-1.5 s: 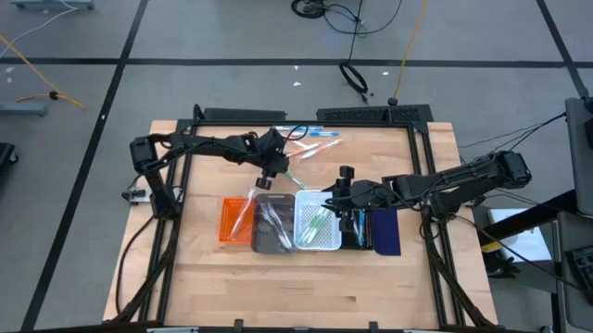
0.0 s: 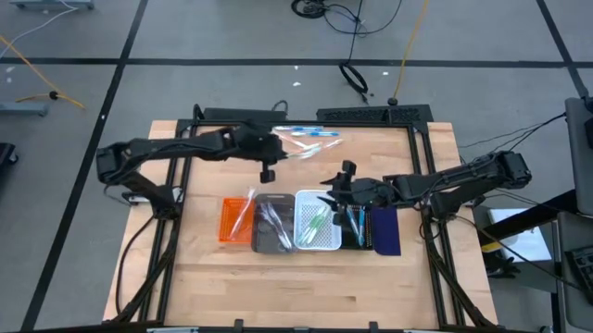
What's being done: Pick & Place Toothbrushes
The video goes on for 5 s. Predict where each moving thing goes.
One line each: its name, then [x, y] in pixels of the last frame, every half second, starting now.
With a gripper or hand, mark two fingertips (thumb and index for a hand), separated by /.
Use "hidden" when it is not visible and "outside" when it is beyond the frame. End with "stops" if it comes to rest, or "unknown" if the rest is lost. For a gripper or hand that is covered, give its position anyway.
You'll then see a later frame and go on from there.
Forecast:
green toothbrush: [303, 153] [307, 158] [310, 163] [315, 171] [324, 191] [328, 207] [325, 218] [322, 223] stops
robot's left gripper: [287, 157]/[287, 157] [296, 165]/[296, 165] [298, 170]/[298, 171] [298, 169]/[298, 173] [290, 168]/[289, 179] [279, 169]/[280, 180] stops
robot's right gripper: [317, 196]/[320, 184] [308, 172]/[313, 160] [305, 172]/[308, 161] [307, 168]/[307, 167] [311, 184]/[311, 183] [323, 204]/[323, 203] [322, 209]/[322, 209] [320, 214]/[320, 206] [316, 207]/[317, 194] [314, 180]/[317, 168] [329, 156]/[332, 146]

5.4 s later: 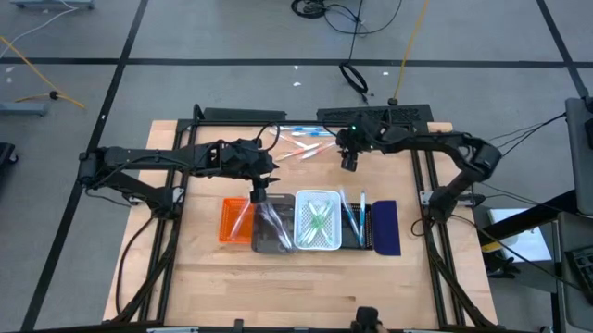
orange toothbrush: [321, 149] [321, 149] [319, 146] [316, 140] [310, 140] [306, 144] [302, 152] [298, 159] [294, 163] [269, 181] [246, 203]
human hand: [374, 331]/[378, 324] [367, 321]/[371, 313] [364, 319]/[368, 310] [367, 325]/[370, 316] outside outside outside outside outside outside outside
robot's left gripper: [279, 168]/[279, 179] [279, 168]/[280, 179] [279, 168]/[280, 179] [279, 168]/[280, 179] [287, 162]/[288, 173] [298, 143]/[301, 155] [299, 143]/[301, 154] [302, 153]/[303, 165] [302, 162]/[302, 165] [276, 179]/[276, 181] [249, 199]/[249, 201]
robot's right gripper: [337, 151]/[340, 142] [333, 146]/[335, 137] [335, 149]/[336, 142] [338, 151]/[338, 151] [330, 141]/[330, 141] [320, 149]/[320, 149] [316, 160]/[316, 160] [313, 165]/[313, 165] [313, 167]/[313, 166] [317, 173]/[317, 167] [316, 172]/[317, 166]

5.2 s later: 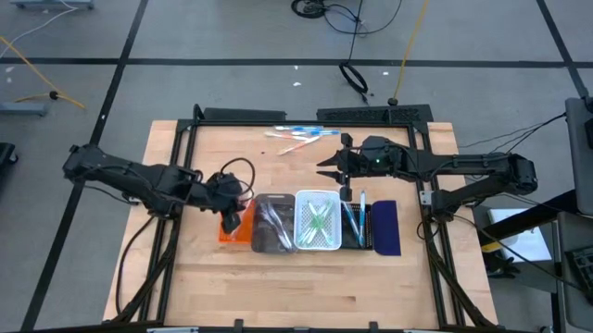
orange toothbrush: [298, 146] [298, 146] [298, 146] [298, 146] [298, 146] [298, 146] [298, 145] [294, 143] [290, 141] [286, 139] [276, 150]
human hand: outside outside outside outside [343, 321]/[347, 311] [335, 313]/[341, 303] [332, 310]/[339, 300] outside outside outside outside
robot's left gripper: [244, 206]/[245, 207] [237, 211]/[239, 213] [234, 200]/[242, 208] [248, 179]/[255, 190] [250, 171]/[258, 183] [250, 169]/[258, 180] [250, 169]/[258, 180] [250, 169]/[258, 180] [250, 169]/[258, 180] [257, 166]/[264, 177] [272, 154]/[278, 167]
robot's right gripper: [316, 172]/[317, 166] [316, 172]/[317, 166] [317, 172]/[317, 167] [320, 148]/[322, 144] [316, 137]/[317, 134] [314, 139]/[316, 132] [312, 143]/[314, 135] [315, 143]/[315, 141] [315, 148]/[315, 147] [309, 145]/[310, 145] [301, 155]/[301, 155]

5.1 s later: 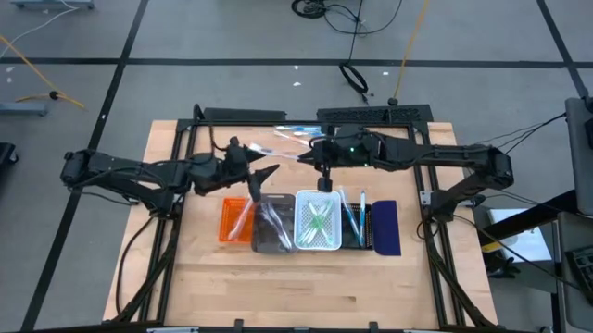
orange toothbrush: [274, 153] [271, 161] [270, 164] [271, 165] [263, 174] [243, 195] [232, 210] [231, 213] [232, 213] stops
robot's left gripper: [273, 151]/[279, 165] [274, 152]/[280, 167] [279, 165]/[279, 166] [279, 166]/[279, 167] [273, 171]/[273, 171] [247, 195]/[247, 196] [236, 212]/[236, 212] [231, 217]/[232, 218] [228, 218]/[229, 220] [229, 213]/[234, 222] [232, 194]/[239, 204]
robot's right gripper: [298, 159]/[298, 158] [294, 168]/[294, 167] [294, 170]/[294, 169] [294, 172]/[294, 171] [296, 176]/[296, 170] [302, 181]/[302, 175] [302, 181]/[302, 175] [302, 181]/[302, 175] [302, 181]/[302, 175] [302, 181]/[302, 175] [307, 162]/[309, 156]

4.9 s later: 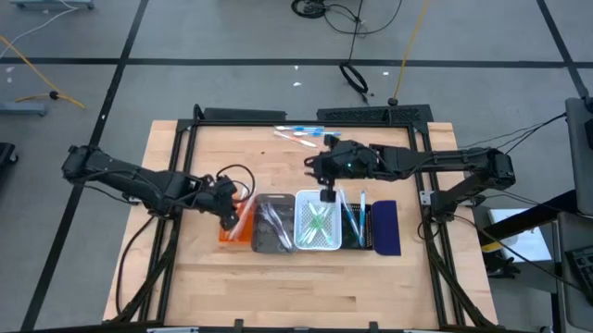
blue toothbrush: [315, 133] [315, 133] [315, 133] [315, 133] [315, 133] [312, 139] [293, 142] [279, 153] [276, 165] [277, 169] [278, 174]
robot's left gripper: [232, 199]/[238, 209] [248, 184]/[253, 194] [251, 178]/[256, 188] [251, 176]/[256, 186] [251, 176]/[256, 186] [251, 176]/[256, 186] [262, 171]/[268, 181] [271, 152]/[277, 163] [275, 157]/[279, 169] [278, 168]/[278, 168] [278, 174]/[278, 174]
robot's right gripper: [304, 173]/[305, 167] [315, 138]/[317, 133] [329, 136]/[331, 132] [327, 135]/[329, 131] [328, 139]/[330, 136] [325, 145]/[325, 144] [308, 147]/[308, 146] [298, 160]/[298, 159] [295, 172]/[295, 172] [297, 178]/[296, 172] [300, 182]/[299, 174]

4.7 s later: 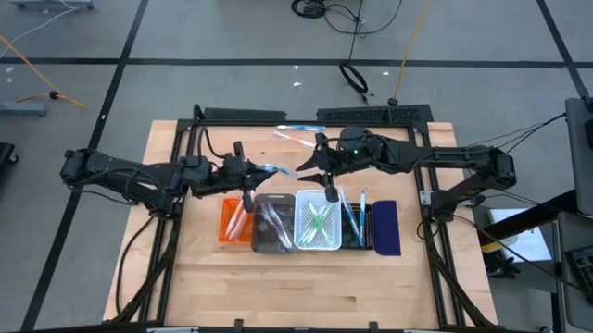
blue toothbrush: [277, 170] [279, 176] [293, 181] [301, 184] [304, 185] [306, 184] [314, 183] [322, 181] [330, 190] [340, 204] [347, 211]
robot's left gripper: [278, 170]/[278, 170] [279, 175]/[279, 175] [298, 184]/[298, 184] [302, 186]/[302, 186] [302, 186]/[302, 186] [302, 184]/[302, 184] [302, 183]/[302, 183] [299, 183]/[300, 187] [295, 180]/[296, 186] [294, 181]/[295, 186] [287, 155]/[289, 160]
robot's right gripper: [297, 180]/[296, 172] [302, 187]/[300, 180] [301, 192]/[299, 185] [303, 186]/[302, 178] [299, 184]/[298, 177] [298, 186]/[297, 178] [298, 183]/[298, 182] [304, 176]/[304, 176] [332, 189]/[332, 188] [340, 202]/[340, 201] [345, 207]/[345, 206]

